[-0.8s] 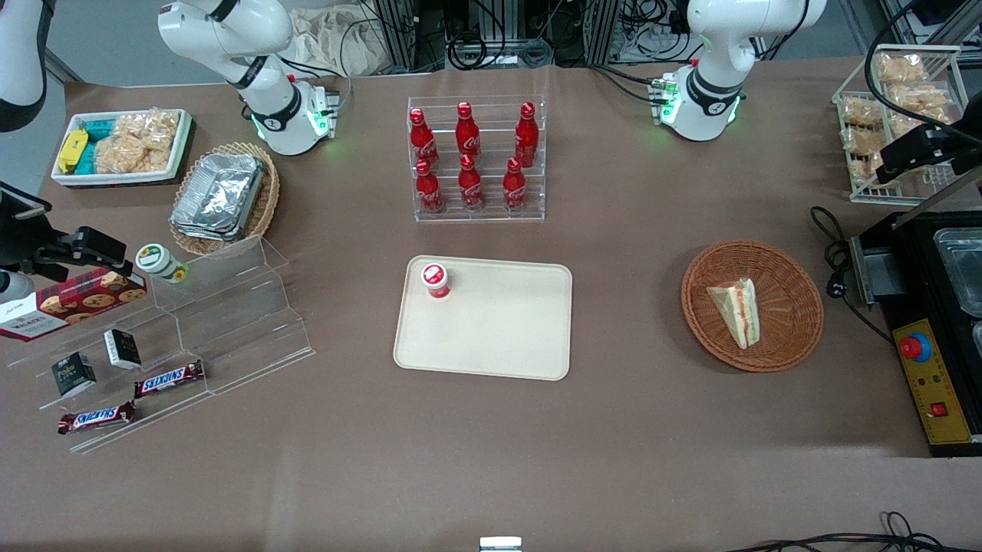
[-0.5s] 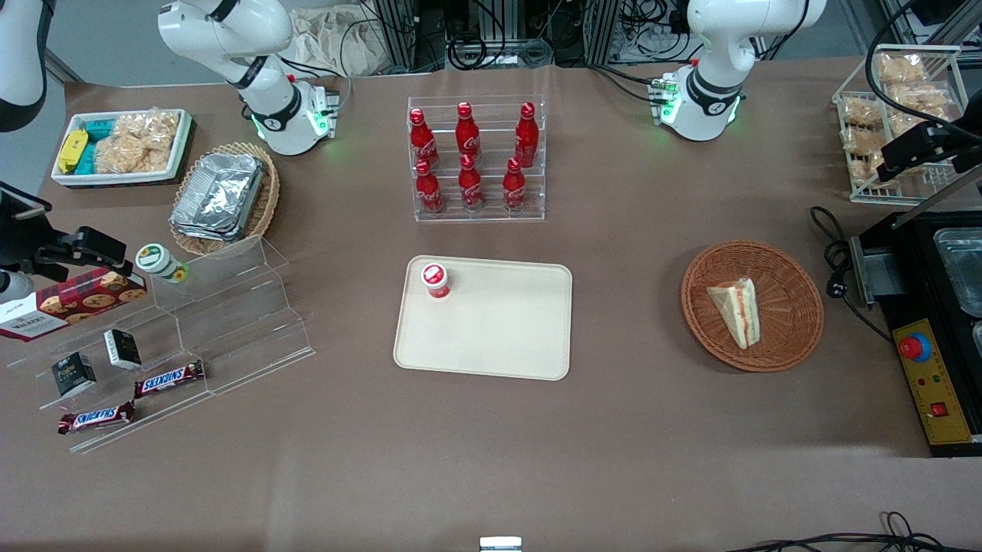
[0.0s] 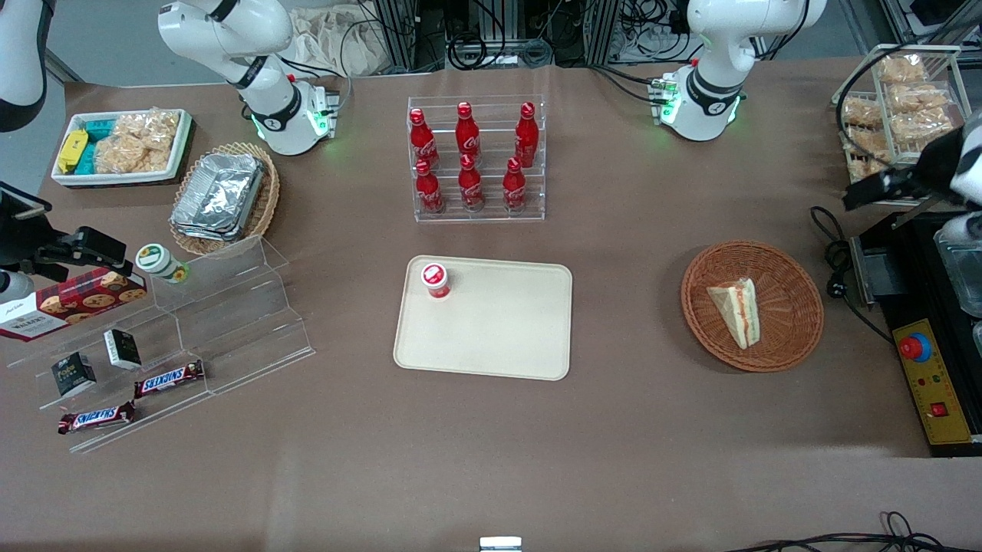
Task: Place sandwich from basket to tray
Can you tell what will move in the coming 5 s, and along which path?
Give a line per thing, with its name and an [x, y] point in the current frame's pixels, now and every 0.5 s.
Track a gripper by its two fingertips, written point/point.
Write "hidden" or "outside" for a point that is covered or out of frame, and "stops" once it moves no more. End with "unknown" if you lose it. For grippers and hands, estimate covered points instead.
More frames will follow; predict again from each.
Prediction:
triangular sandwich: [736, 310] [736, 310] [736, 310] [736, 310] [750, 312] [775, 304] [782, 246] [694, 200] [611, 230] hidden hidden
gripper: [849, 214]/[908, 203] [767, 289]/[814, 274] [729, 308]/[769, 295] [717, 312]/[752, 301] [732, 316]/[744, 312] [770, 309]/[785, 304] [774, 241]/[793, 238] [675, 187]/[694, 183] [586, 205]/[604, 203] [545, 277]/[560, 274] [532, 306]/[545, 304]

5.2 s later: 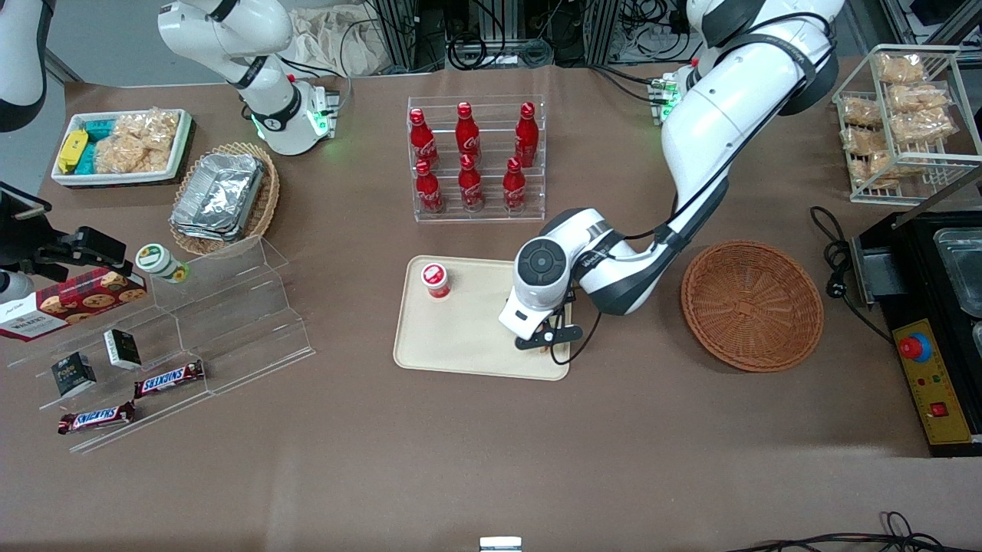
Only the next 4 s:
gripper: [533, 314]/[546, 311] [523, 318]/[547, 313] [518, 337]/[558, 322] [566, 333]/[609, 307] [616, 333]/[659, 303] [707, 317]/[758, 294] [805, 279]/[865, 269] [855, 230]/[917, 223] [866, 208]/[928, 200]

